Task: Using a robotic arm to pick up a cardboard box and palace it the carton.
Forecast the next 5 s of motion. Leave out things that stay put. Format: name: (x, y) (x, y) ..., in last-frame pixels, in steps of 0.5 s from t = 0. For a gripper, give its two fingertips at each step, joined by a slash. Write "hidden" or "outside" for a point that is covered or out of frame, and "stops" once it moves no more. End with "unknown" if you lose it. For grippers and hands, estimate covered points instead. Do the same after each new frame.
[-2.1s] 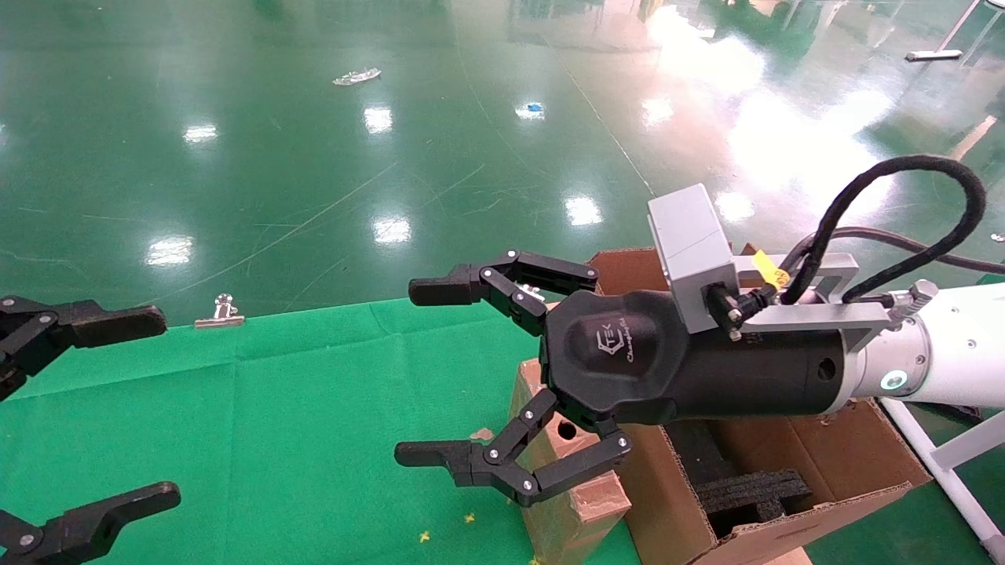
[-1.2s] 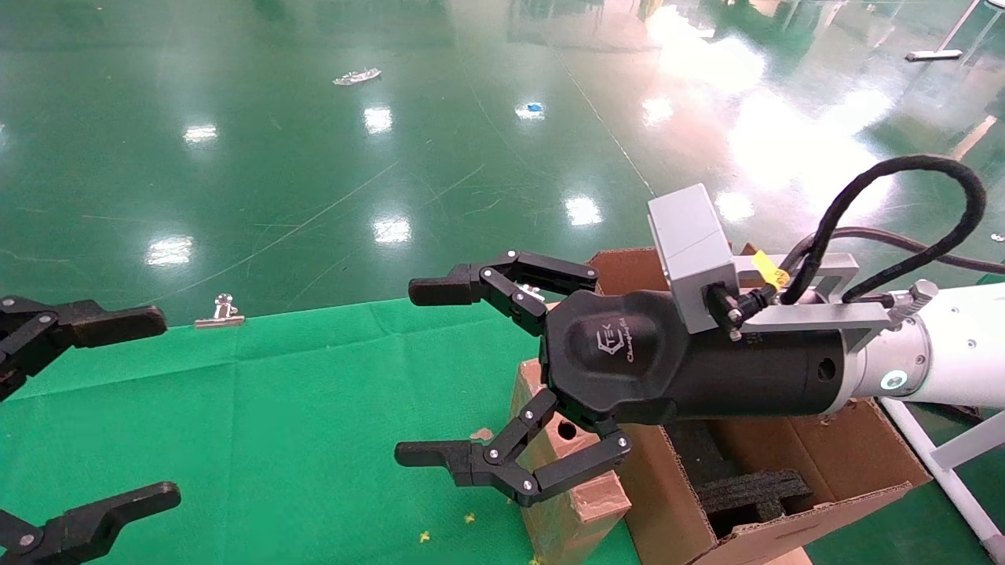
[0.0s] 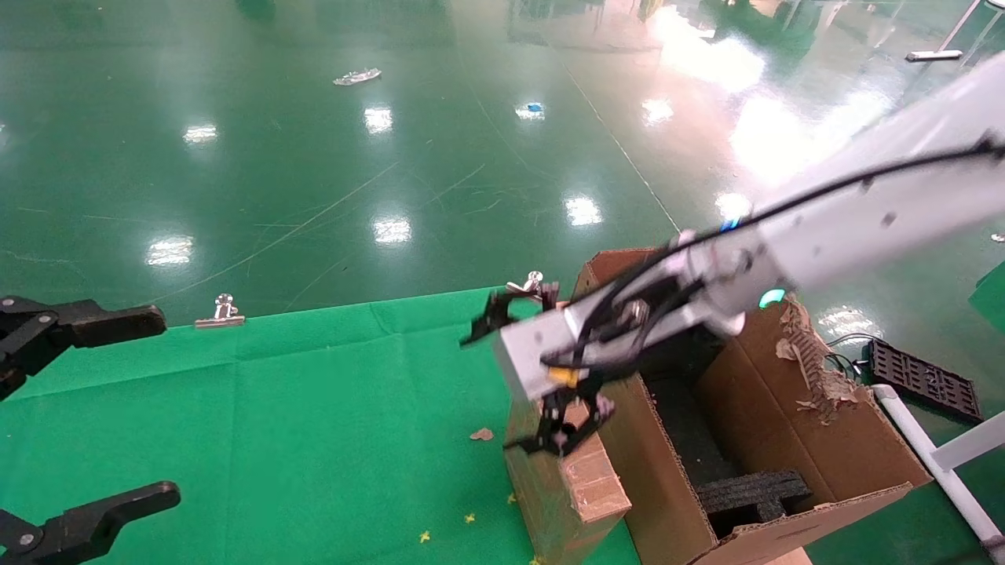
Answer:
small brown cardboard box: (562, 465) (562, 465) (562, 465) (562, 465) (562, 465) (562, 465) (562, 465) (576, 460) (566, 381) (556, 303) (698, 168)
robot's left gripper: outside/(35, 396) outside/(35, 396) outside/(35, 396) outside/(35, 396) outside/(35, 396) outside/(35, 396) outside/(35, 396) outside/(36, 397) (57, 552)/(50, 405) (80, 506)/(75, 431) (86, 475)/(85, 454)
robot's right gripper: (515, 463)/(481, 385) (569, 449)/(524, 376) (589, 461)/(533, 396) (586, 438)/(527, 382) (583, 457)/(570, 381) (582, 492)/(602, 431) (560, 493)/(586, 437) (580, 489)/(603, 432) (594, 476)/(610, 431) (577, 364)/(586, 345) (689, 178)/(700, 170)

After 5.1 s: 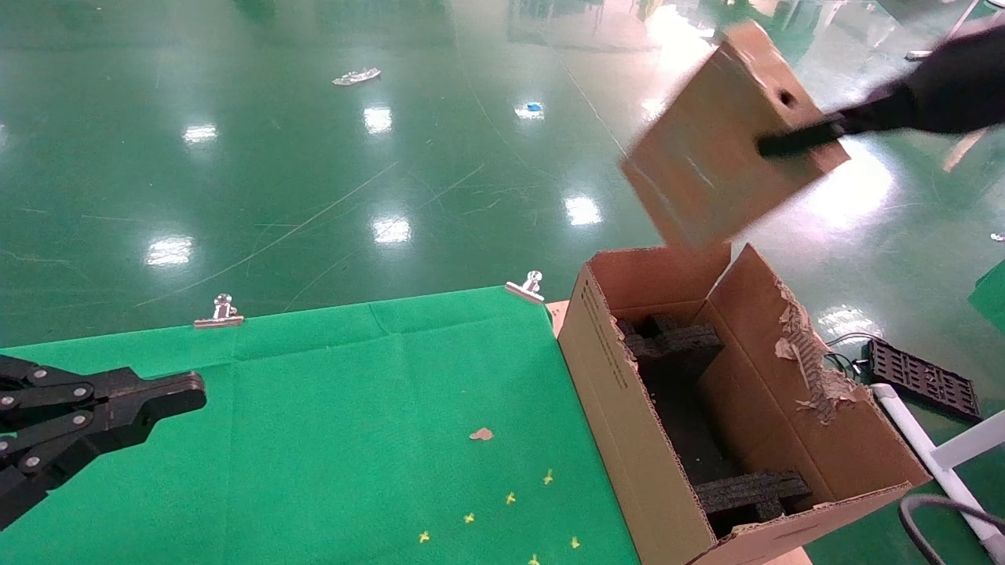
small brown cardboard box: (733, 138) (798, 322) (800, 361) (789, 386) (777, 400) (765, 407) (754, 414) (743, 419) (729, 433) stops
robot's left gripper: (87, 472)/(85, 457) (87, 470)/(86, 459) (84, 492)/(80, 440) (66, 537)/(60, 412) outside/(39, 398) stops
robot's right gripper: (720, 183)/(731, 177) (798, 297)/(809, 294) (814, 350)/(826, 347) (809, 381)/(820, 379) (784, 418)/(792, 416) (757, 433)/(763, 431) (756, 431)/(765, 426) (745, 389)/(768, 376) (729, 271)/(768, 250) (662, 225)/(702, 195) (551, 273)/(581, 234)

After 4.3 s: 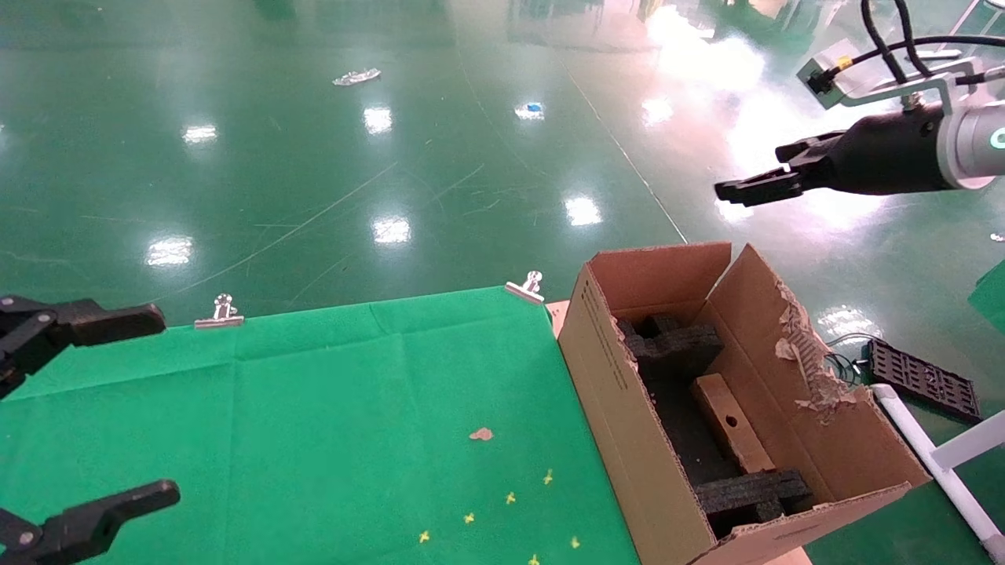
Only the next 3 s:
robot's right gripper: (702, 220)/(745, 194) (591, 254)/(625, 219) (499, 304)/(525, 255) (438, 366)/(455, 288) (419, 454)/(424, 328) stops

